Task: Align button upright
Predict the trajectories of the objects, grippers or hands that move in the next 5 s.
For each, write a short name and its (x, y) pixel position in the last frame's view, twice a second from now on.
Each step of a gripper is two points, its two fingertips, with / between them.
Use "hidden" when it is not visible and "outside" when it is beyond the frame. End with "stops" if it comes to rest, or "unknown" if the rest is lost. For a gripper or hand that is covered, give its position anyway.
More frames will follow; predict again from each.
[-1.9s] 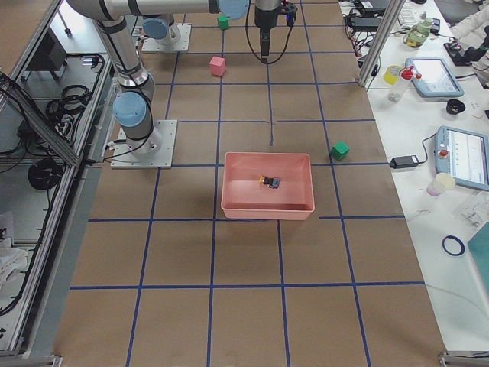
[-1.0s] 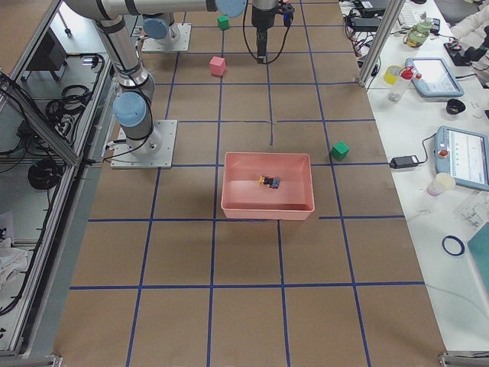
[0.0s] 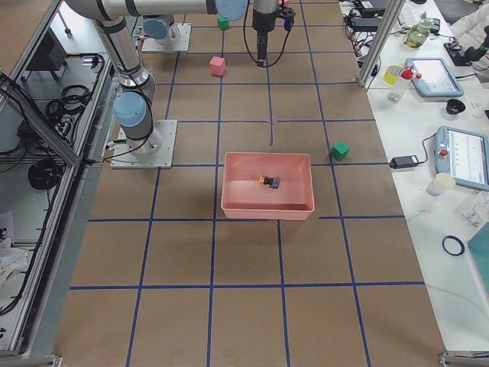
robot's right gripper: (261, 53)/(260, 67) (265, 64)/(265, 80) (276, 104)/(277, 123) (280, 143)/(282, 162) (272, 163)/(272, 184) (268, 171)/(267, 191) (264, 172)/(263, 192) (264, 177)/(263, 196) (262, 182)/(261, 193) (263, 182)/(263, 187) (268, 172)/(267, 174)

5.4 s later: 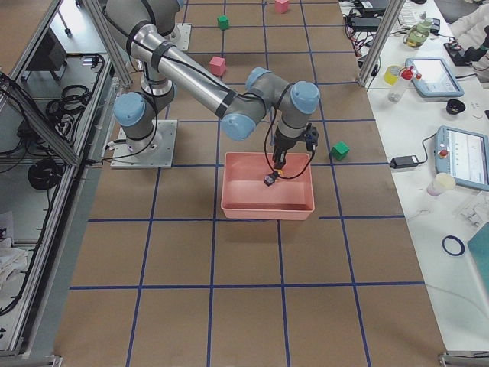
robot's right gripper: (274, 162)/(274, 164) (272, 162)/(273, 167) (272, 160)/(275, 177) (271, 164)/(276, 184) (274, 172)/(283, 191) (276, 180)/(288, 197) (275, 182)/(288, 199) (281, 179)/(284, 198) (288, 173)/(282, 192) (290, 170)/(282, 187) (290, 168)/(282, 186)

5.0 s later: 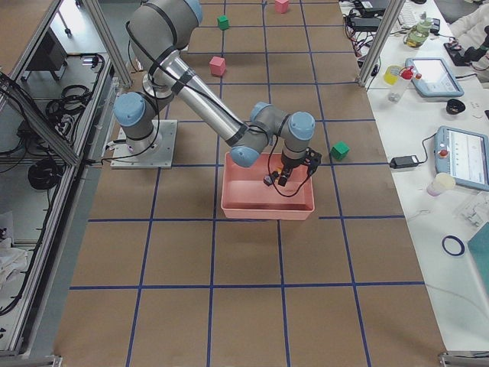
robot's right gripper: (290, 168)/(282, 186) (289, 166)/(285, 185) (285, 167)/(290, 185) (282, 167)/(292, 185) (280, 168)/(295, 184) (276, 169)/(293, 182) (272, 171)/(289, 184) (270, 172)/(288, 184) (265, 171)/(283, 183) (263, 171)/(281, 183) (259, 171)/(276, 184)

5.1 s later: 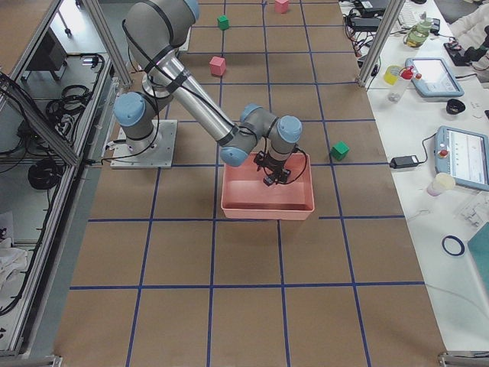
black push button with yellow cap: (273, 177) (273, 176) (274, 173) (279, 158) (288, 132) (296, 106) (294, 95) (294, 92) (293, 83) (293, 73) (289, 71)
robot's left gripper: outside outside outside outside outside outside outside outside outside outside/(265, 1) outside/(265, 4)
robot's right gripper: (259, 172)/(275, 184) (260, 179)/(268, 186) (263, 178)/(270, 184) (271, 167)/(278, 174) (281, 145)/(288, 153) (288, 107)/(293, 114) (287, 97)/(295, 101) (290, 96)/(299, 96) (290, 89)/(297, 85) (299, 81)/(301, 75) (297, 78)/(297, 73)

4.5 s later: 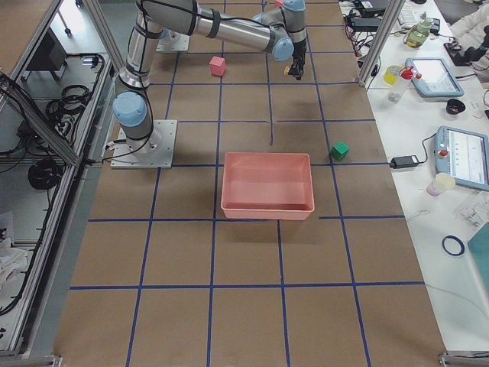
black push button with yellow cap: (293, 72) (289, 71) (284, 74) stops
robot's left gripper: outside/(265, 1) outside/(265, 4) outside/(265, 8) (265, 4)/(265, 14) (263, 12)/(262, 23) (260, 21)/(260, 31) (258, 29)/(258, 40) (260, 38)/(259, 48) (264, 45)/(263, 54) (269, 50)/(268, 59) (273, 55)/(272, 64)
robot's right gripper: (299, 80)/(301, 75) (297, 79)/(297, 74) (292, 79)/(291, 74) (288, 79)/(286, 74) (282, 75)/(279, 63) (282, 65)/(288, 51) (294, 75)/(313, 64) (298, 69)/(317, 71) (293, 70)/(305, 79) (288, 72)/(293, 85) (280, 70)/(281, 85)

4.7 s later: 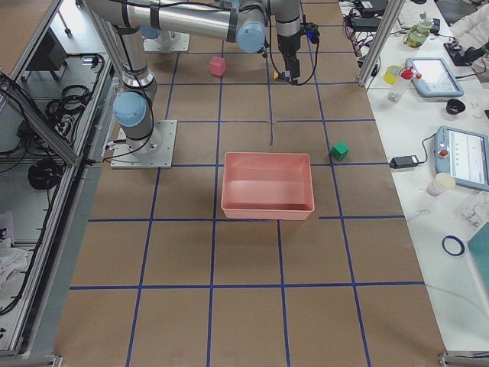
robot's left gripper: (271, 52)/(269, 61) (274, 57)/(273, 66) (278, 62)/(277, 71) (283, 67)/(282, 76) (282, 70)/(281, 80) (281, 72)/(279, 82) (281, 73)/(280, 82) (281, 73)/(280, 80) (281, 75)/(280, 82) (281, 76)/(281, 82) (285, 71)/(284, 76)
robot's right gripper: (284, 70)/(287, 85) (280, 70)/(279, 84) (271, 64)/(269, 78) (267, 58)/(264, 73) (263, 54)/(261, 71) (265, 64)/(263, 79) stops

